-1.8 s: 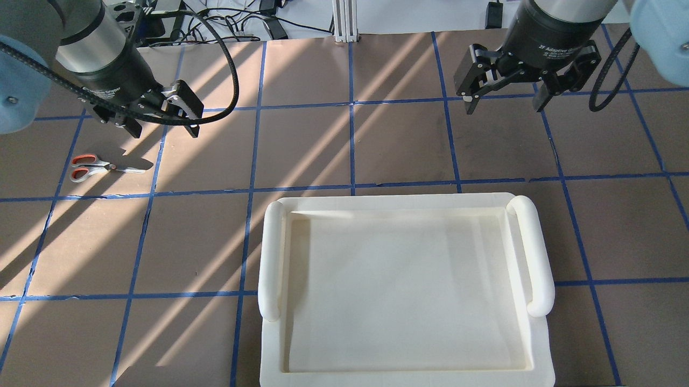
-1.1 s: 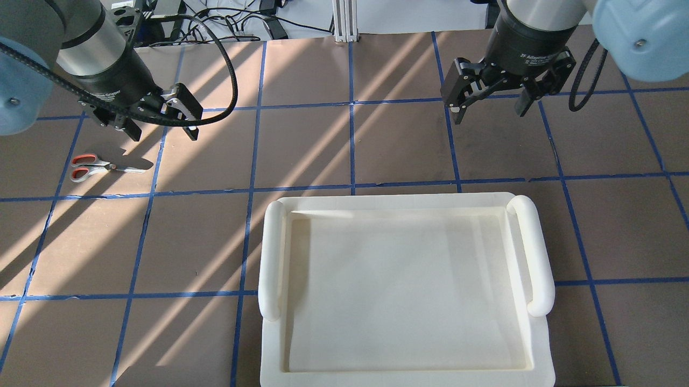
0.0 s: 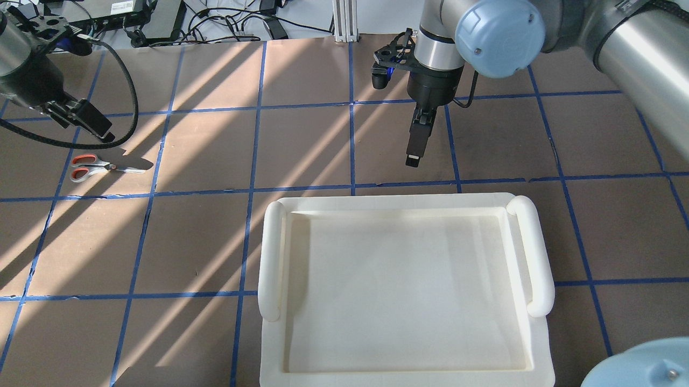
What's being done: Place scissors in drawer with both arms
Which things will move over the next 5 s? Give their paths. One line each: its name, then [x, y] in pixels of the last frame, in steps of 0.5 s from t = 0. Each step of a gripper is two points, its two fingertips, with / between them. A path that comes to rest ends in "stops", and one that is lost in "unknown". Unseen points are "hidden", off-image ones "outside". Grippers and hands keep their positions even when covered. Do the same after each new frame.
orange-handled scissors: [104, 168] [104, 168] [104, 168] [104, 168] [104, 168] [104, 168] [104, 168] [103, 165] [101, 161] [99, 155] [103, 139]
wooden drawer with white handle: hidden hidden hidden hidden hidden hidden [384, 235] [383, 228] [382, 216] [380, 204] [380, 198]
robot's left gripper: [72, 125]/[112, 141] [58, 126]/[85, 150] [65, 124]/[74, 156] [80, 127]/[79, 161] [90, 141]/[85, 172] [101, 147]/[95, 178] [106, 150]/[100, 180] [108, 153]/[103, 181] [108, 161]/[106, 173] [106, 150]/[104, 162] [111, 130]/[109, 143]
robot's right gripper: [412, 164]/[420, 135] [388, 186]/[388, 157] [389, 200]/[385, 173] [386, 212]/[382, 187] [385, 218]/[381, 194] [384, 218]/[381, 197] [385, 210]/[382, 194] [381, 197]/[378, 181] [377, 185]/[374, 170] [378, 174]/[375, 158] [377, 169]/[375, 153]

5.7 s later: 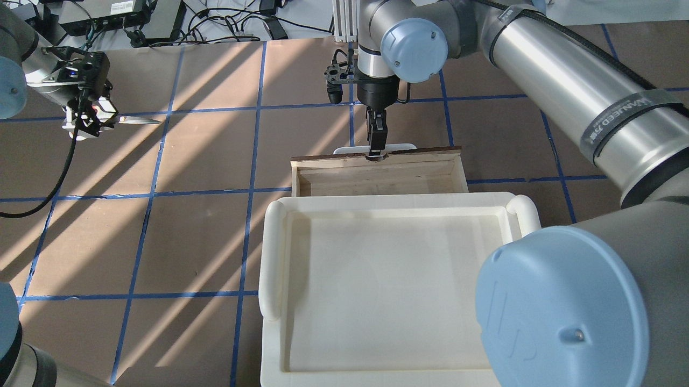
orange-handled scissors: [107, 119] [107, 119] [107, 119] [108, 119] [113, 119] [118, 119] [132, 117] [191, 118] [251, 129] [301, 151] [328, 172]
robot's left gripper: [118, 114]/[114, 128] [119, 114]/[115, 128] [119, 115]/[115, 129] [120, 115]/[116, 130] [125, 114]/[120, 129] [131, 114]/[126, 128] [140, 111]/[136, 126] [199, 110]/[195, 125] [261, 121]/[257, 137] [309, 144]/[305, 160] [338, 168]/[333, 184]
robot's right gripper: [375, 156]/[373, 140] [376, 147]/[375, 131] [375, 142]/[373, 124] [378, 137]/[376, 116] [389, 134]/[386, 107] [412, 118]/[410, 90] [437, 99]/[452, 68] [453, 84]/[499, 67] [462, 71]/[519, 71] [466, 82]/[525, 89] [464, 83]/[524, 89]

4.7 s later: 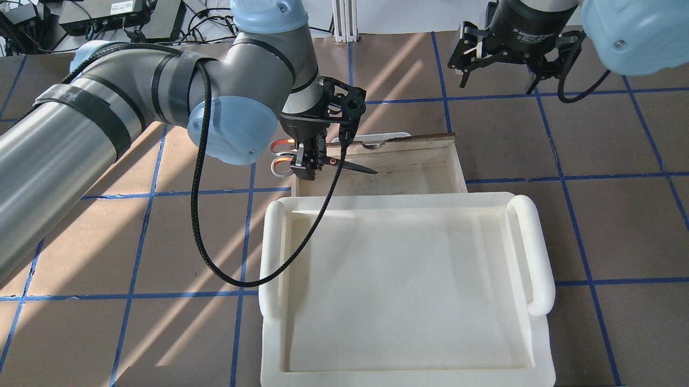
orange-handled scissors: [317, 161] [336, 179] [342, 184] [344, 188] [345, 196] stops
robot's left gripper: [323, 155]/[318, 170] [343, 174]/[339, 190] [349, 181]/[345, 197] [350, 183]/[346, 199] [353, 186]/[349, 201] [356, 167]/[350, 205] [337, 121]/[348, 163] [258, 85]/[294, 112] [185, 88]/[233, 99] [144, 100]/[196, 101] [137, 111]/[189, 111]

